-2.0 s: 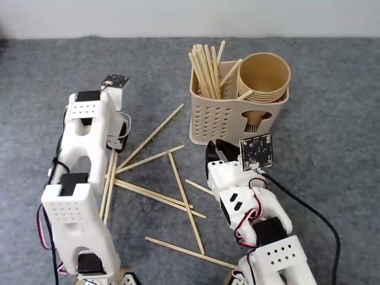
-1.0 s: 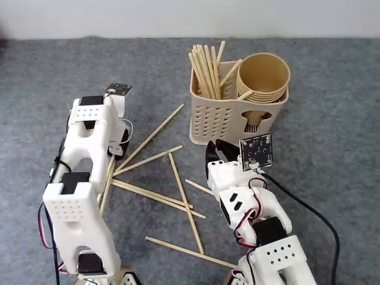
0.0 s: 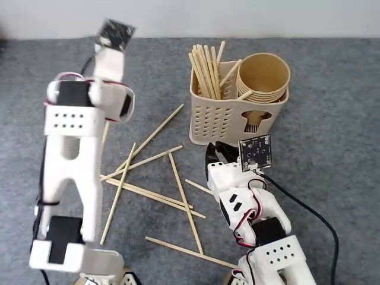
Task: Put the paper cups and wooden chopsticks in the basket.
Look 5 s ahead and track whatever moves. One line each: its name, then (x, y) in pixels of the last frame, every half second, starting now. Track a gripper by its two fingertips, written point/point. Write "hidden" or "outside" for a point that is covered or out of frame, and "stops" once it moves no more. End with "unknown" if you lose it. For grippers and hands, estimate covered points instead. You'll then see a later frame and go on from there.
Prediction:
wooden chopstick: (109, 118) (132, 50) (161, 64) (190, 77) (202, 83) (201, 85) stops
wooden chopstick: (118, 194) (118, 194) (118, 194) (118, 194) (118, 194) (118, 194) (118, 194) (118, 194) (117, 192) (114, 181) (112, 165)
wooden chopstick: (141, 163) (141, 163) (141, 163) (141, 163) (141, 163) (141, 163) (141, 163) (141, 163) (140, 158) (131, 144) (127, 120)
left gripper: (107, 109)/(113, 110) (134, 28)/(141, 28) (160, 28)/(172, 30) (185, 28)/(202, 32) (176, 61)/(194, 67) (143, 116)/(160, 123) (123, 156)/(140, 164) (124, 164)/(143, 173) (127, 160)/(141, 168) (126, 146)/(132, 150) (127, 113)/(133, 117)
right gripper: (211, 142)/(217, 141) (207, 144)/(213, 142) (215, 138)/(221, 138) (223, 133)/(229, 133) (226, 131)/(232, 131) stops

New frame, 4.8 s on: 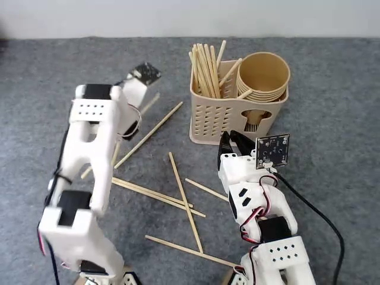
wooden chopstick: (112, 167) (114, 162) (116, 157) (116, 154) stops
wooden chopstick: (148, 135) (148, 135) (148, 135) (148, 135) (148, 135) (148, 135) (148, 135) (148, 135) (148, 135) (143, 132) (134, 126)
wooden chopstick: (121, 136) (136, 95) (152, 55) (180, 41) (208, 71) (219, 93) stops
left gripper: (122, 133)/(128, 138) (135, 82)/(142, 85) (148, 31)/(156, 32) (175, 9)/(183, 9) (194, 21)/(207, 22) (161, 39)/(178, 41) (108, 92)/(126, 95) (119, 125)/(136, 132) (123, 140)/(140, 149) (123, 140)/(136, 147) (123, 138)/(129, 142)

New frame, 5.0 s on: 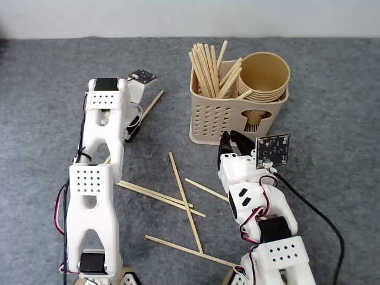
wooden chopstick: (115, 153) (116, 123) (117, 92) (144, 68) (177, 46) (203, 64) (207, 88) (212, 95) stops
wooden chopstick: (134, 126) (135, 125) (136, 124) (136, 123) (136, 123) (136, 123) (136, 123) (136, 123) (136, 123) (136, 126) (134, 112)
left gripper: (123, 138)/(129, 142) (121, 108)/(127, 111) (119, 78)/(125, 81) (142, 48)/(148, 50) (170, 18)/(177, 19) (188, 8)/(204, 9) (144, 18)/(166, 21) (127, 82)/(144, 88) (134, 114)/(148, 121) (138, 119)/(147, 123) (137, 104)/(142, 107)

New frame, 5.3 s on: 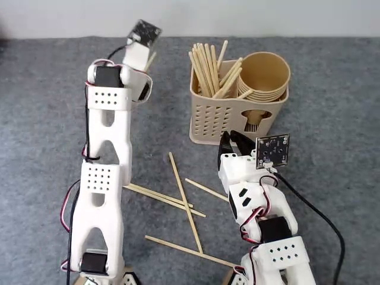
wooden chopstick: (131, 90) (131, 69) (132, 49) (137, 50) (162, 60) (178, 75) (171, 88) (162, 107) (177, 84) (174, 57) (181, 44)
left gripper: (134, 82)/(139, 85) (131, 47)/(137, 49) (129, 12)/(135, 14) (133, 12)/(140, 14) (160, 31)/(168, 33) (179, 53)/(187, 56) (170, 73)/(179, 76) (162, 96)/(169, 100) (174, 81)/(182, 84) (169, 56)/(177, 58) (170, 27)/(177, 27)

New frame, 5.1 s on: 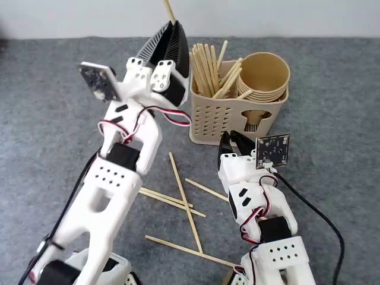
wooden chopstick: (183, 42) (193, 69) (198, 87) stops
wooden chopstick: (220, 96) (220, 96) (222, 99) (224, 103) (224, 103) (224, 103) (224, 103) (224, 103) (224, 103) (224, 103) hidden
wooden chopstick: (144, 189) (144, 189) (144, 189) (144, 189) (144, 189) (144, 189) (144, 189) (146, 182) (151, 170) (155, 150) (181, 96)
wooden chopstick: (156, 198) (156, 198) (156, 198) (156, 198) (156, 198) (156, 198) (156, 198) (159, 192) (164, 181) (169, 164) (191, 113)
wooden chopstick: (186, 203) (186, 203) (186, 203) (186, 203) (188, 203) (191, 202) (195, 201) (197, 201) stops
left gripper: (171, 21)/(178, 21) (180, 31)/(192, 32) (163, 38)/(180, 38) (87, 58)/(104, 53) (21, 98)/(34, 88) (12, 125)/(20, 115) (3, 152)/(6, 142) (0, 169)/(0, 157) (0, 175)/(0, 162) (0, 182)/(2, 169) (9, 186)/(17, 174)
right gripper: (226, 131)/(232, 131) (226, 131)/(232, 131) (225, 131)/(231, 131) (214, 142)/(221, 140) (190, 164)/(198, 159) (172, 179)/(179, 171) (153, 194)/(161, 183) (149, 192)/(155, 182) (154, 178)/(159, 171) (161, 160)/(165, 156) (184, 102)/(190, 99)

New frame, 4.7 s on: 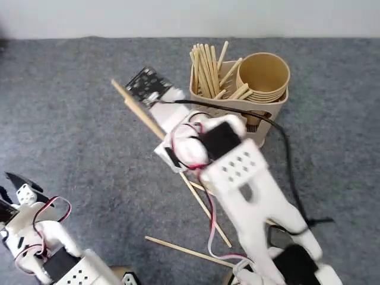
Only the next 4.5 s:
wooden chopstick: (157, 131) (196, 73) (214, 50) (218, 48) (220, 52) (219, 75) (218, 84) stops
wooden chopstick: (172, 148) (204, 90) (218, 65) (219, 62) (218, 63) (211, 81) (208, 88) stops
wooden chopstick: (200, 202) (200, 202) (200, 202) (200, 202) (200, 202) (200, 202) (200, 202) (200, 202) (198, 196) (191, 183)
wooden chopstick: (237, 206) (237, 206) (237, 206) (237, 206) (237, 206) (237, 206) (237, 206) (237, 206) (233, 205) (224, 201)
left gripper: (0, 185)/(5, 172) (16, 186)/(24, 176) (22, 187)/(32, 177) (23, 187)/(32, 178) (23, 188)/(33, 179) (23, 188)/(33, 178) (27, 187)/(37, 178) (33, 186)/(43, 178) stops
right gripper: (167, 145)/(172, 141) (195, 74)/(202, 71) (208, 48)/(217, 45) (212, 52)/(224, 48) (212, 71)/(226, 65) (197, 149)/(211, 140) (190, 193)/(204, 182) (191, 197)/(202, 187) (190, 190)/(197, 184) (186, 180)/(191, 176)

